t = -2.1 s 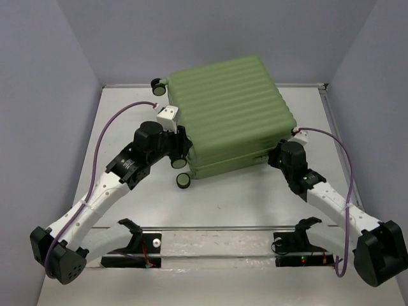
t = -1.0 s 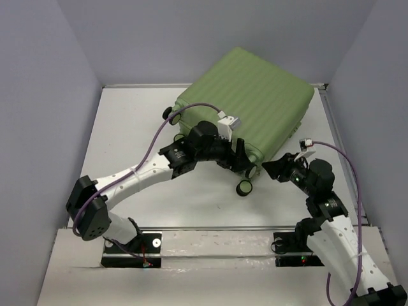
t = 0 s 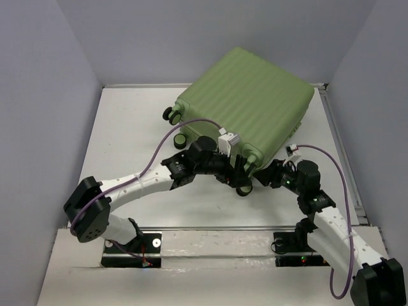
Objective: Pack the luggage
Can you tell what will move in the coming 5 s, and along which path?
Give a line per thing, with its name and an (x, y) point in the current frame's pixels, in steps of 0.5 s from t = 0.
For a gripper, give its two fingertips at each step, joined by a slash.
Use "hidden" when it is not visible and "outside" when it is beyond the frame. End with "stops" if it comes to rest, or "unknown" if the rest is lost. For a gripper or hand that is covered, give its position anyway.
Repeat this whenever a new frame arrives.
green hard-shell suitcase: (243, 113) (243, 113) (243, 112) (244, 111) (241, 107) (241, 106) (241, 106) (242, 107) (245, 112) (249, 119) (250, 119)
robot's left gripper: (239, 175)/(251, 183) (248, 178)/(254, 181) (250, 178)/(252, 179) (247, 171)/(254, 174) (208, 126)/(228, 132) (146, 112)/(166, 109) (159, 101)/(178, 104) (169, 101)/(179, 104) (178, 112)/(188, 114) (177, 138)/(185, 138) (184, 140)/(192, 141)
robot's right gripper: (252, 174)/(258, 173) (252, 174)/(253, 173) (248, 176)/(248, 176) (236, 172)/(236, 172) (220, 166)/(220, 166) (219, 167)/(219, 167) (219, 169)/(219, 169) (219, 170)/(219, 170) (180, 151)/(180, 151) (200, 155)/(218, 152) (292, 117)/(312, 129)

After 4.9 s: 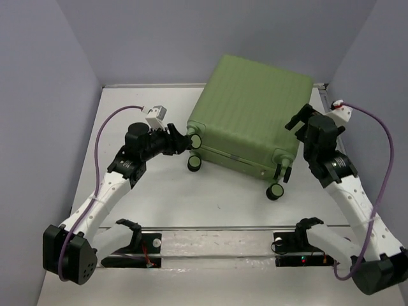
green hard-shell suitcase: (250, 120) (249, 115) (235, 113) stops
robot's left gripper: (183, 141)/(192, 141) (193, 142)/(202, 143) (196, 153)/(205, 153) (203, 156)/(213, 156) (206, 159)/(217, 159) (207, 160)/(214, 158) (199, 161)/(206, 158) (198, 163)/(204, 160) (198, 163)/(204, 160) (200, 162)/(206, 159) (208, 163)/(214, 160)
robot's right gripper: (292, 117)/(312, 129) (280, 102)/(298, 109) (264, 93)/(282, 95) (245, 107)/(264, 103) (239, 158)/(255, 154) (259, 164)/(267, 165) (271, 155)/(283, 159) (267, 152)/(273, 153) (269, 152)/(270, 152) (258, 156)/(258, 156) (200, 174)/(200, 174)

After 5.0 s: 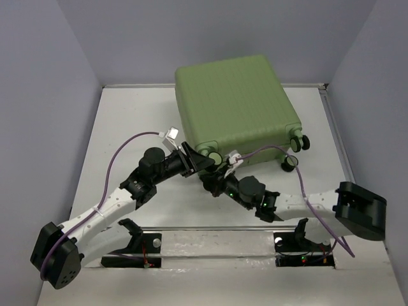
robot's left gripper: (208, 163)/(214, 160) (208, 163)/(214, 159) (207, 163)/(214, 160) (207, 163)/(213, 160) (209, 163)/(216, 160) (205, 154)/(212, 149) (200, 158)/(205, 153) (198, 162)/(203, 157) (195, 161)/(200, 156) (190, 158)/(195, 154) (175, 168)/(179, 167)
robot's right gripper: (200, 174)/(200, 174) (222, 170)/(225, 169) (245, 165)/(255, 164) (243, 160)/(247, 159) (215, 173)/(215, 173) (188, 163)/(188, 163) (175, 190)/(192, 181) (191, 180)/(211, 174) (188, 166)/(208, 158) (186, 161)/(201, 154) (187, 160)/(202, 152)

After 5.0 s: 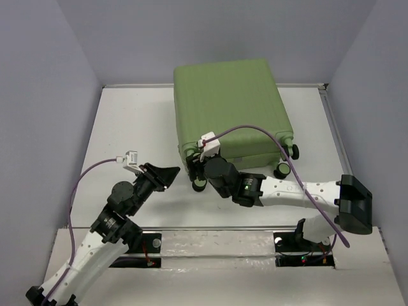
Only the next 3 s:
robot's left gripper: (175, 168)/(179, 167) (184, 175)/(189, 175) (186, 166)/(191, 166) (189, 166)/(189, 166) (186, 169)/(186, 169) (182, 163)/(189, 162) (139, 144)/(155, 140)
robot's right gripper: (187, 160)/(202, 152) (189, 156)/(201, 149) (188, 157)/(201, 150) (188, 157)/(201, 150) (207, 173)/(219, 166) (210, 173)/(222, 166) (168, 179)/(185, 164)

